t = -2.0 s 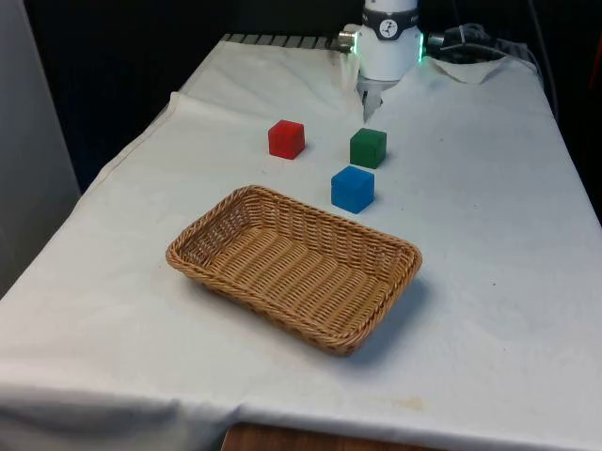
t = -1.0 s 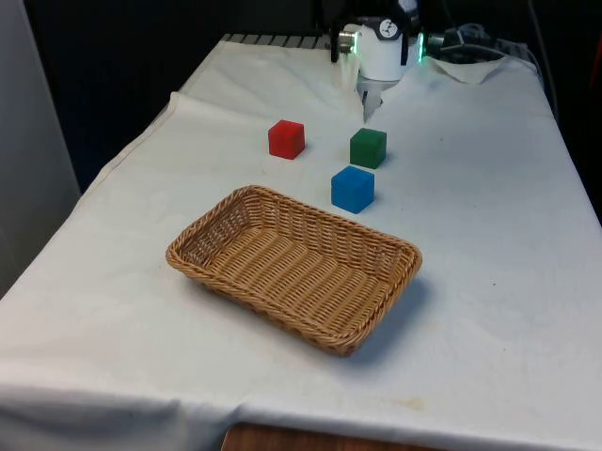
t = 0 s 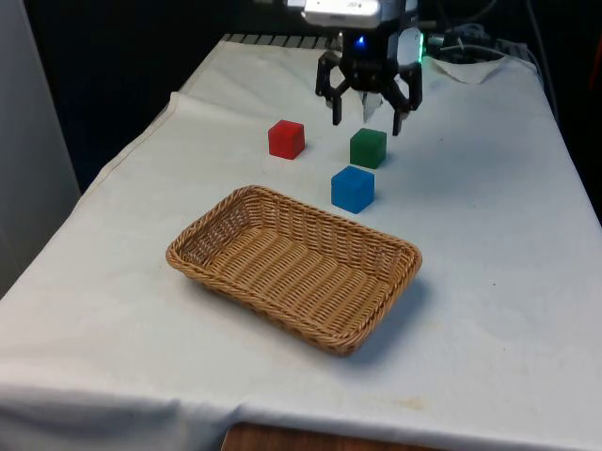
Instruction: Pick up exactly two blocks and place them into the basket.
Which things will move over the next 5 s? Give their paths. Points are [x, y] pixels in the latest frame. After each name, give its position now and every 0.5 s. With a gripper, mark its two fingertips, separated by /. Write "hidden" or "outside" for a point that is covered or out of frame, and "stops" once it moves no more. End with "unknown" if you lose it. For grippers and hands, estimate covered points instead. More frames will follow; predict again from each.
blue cube: [353, 190] [353, 190] [353, 190] [353, 190] [355, 193] [356, 194] [356, 194] [360, 194] [362, 183] [362, 169] [358, 161]
black two-finger gripper: [336, 124]/[395, 134] [340, 148]/[396, 160] [343, 167]/[396, 181] [343, 169]/[396, 181] [339, 180]/[391, 198] [328, 194]/[382, 210] [335, 197]/[386, 212] [344, 202]/[378, 212] [344, 193]/[380, 202] [344, 181]/[381, 190] [338, 174]/[379, 182]

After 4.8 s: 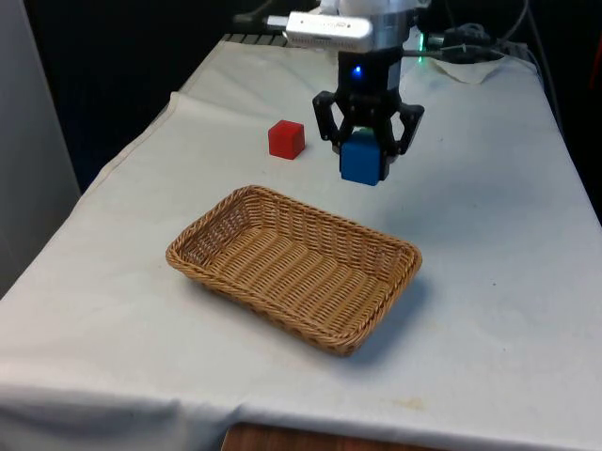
blue cube: [362, 160] [353, 163] [346, 206] [329, 246] [333, 272] stops
black two-finger gripper: [342, 172]/[382, 179] [332, 177]/[374, 185] [325, 217]/[367, 228] [309, 258]/[351, 272] [299, 276]/[363, 297] [293, 269]/[362, 292] [284, 235]/[357, 256] [291, 207]/[364, 225] [298, 179]/[372, 194] [304, 156]/[378, 169] [307, 142]/[379, 153]

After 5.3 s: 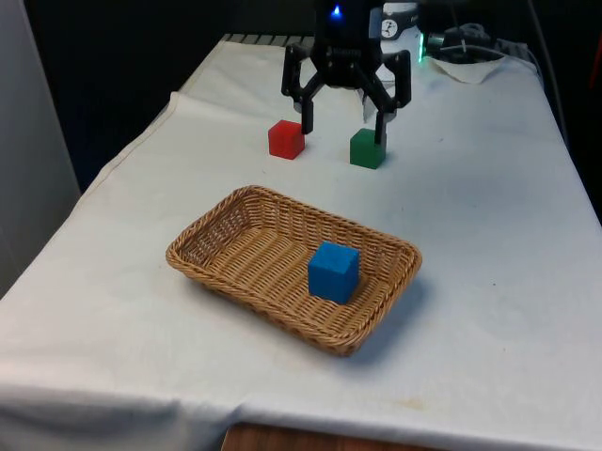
black two-finger gripper: [307, 133]/[378, 144] [307, 131]/[375, 142] [308, 128]/[372, 139] [310, 117]/[372, 129] [316, 106]/[376, 116] [328, 102]/[384, 112] [336, 107]/[389, 116] [341, 115]/[393, 123] [345, 121]/[395, 128] [346, 132]/[397, 140] [346, 143]/[396, 152]

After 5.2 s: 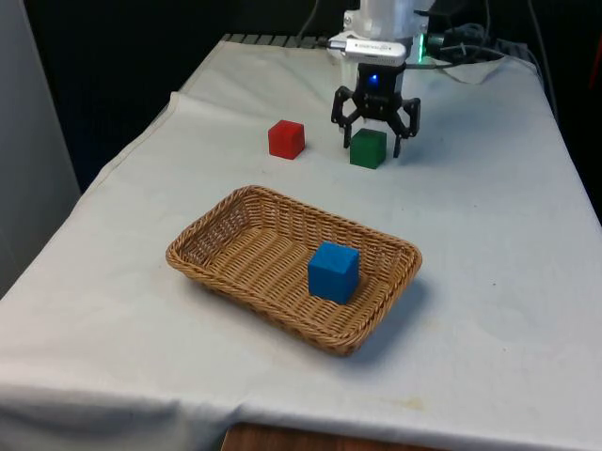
green cube: [368, 148] [372, 149] [375, 138] [365, 131] [353, 120] [337, 107] [322, 111] [309, 146] [283, 174] [261, 207] [259, 225]
black two-finger gripper: [346, 148]/[395, 157] [356, 155]/[387, 161] [359, 145]/[391, 150] [348, 138]/[382, 143] [335, 128]/[371, 133] [317, 116]/[356, 122] [301, 119]/[341, 127] [288, 153]/[329, 163] [261, 180]/[302, 192] [241, 211]/[280, 224] [234, 220]/[282, 237]

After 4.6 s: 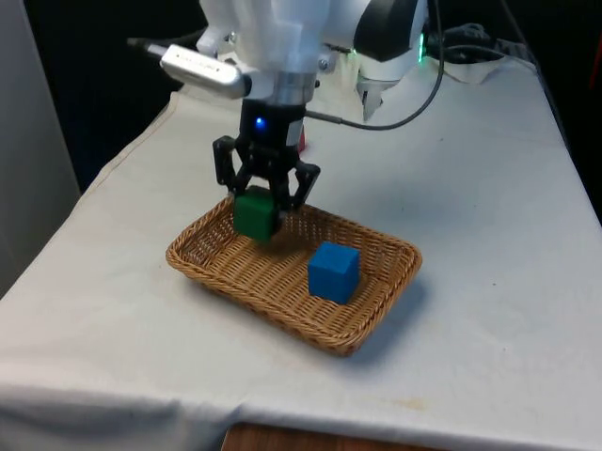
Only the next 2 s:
green cube: [257, 214] [259, 227] [262, 238] stops
black two-finger gripper: [237, 217]/[276, 231] [233, 221]/[283, 239] [234, 221]/[293, 242] [249, 209]/[310, 229] [265, 196]/[327, 215]

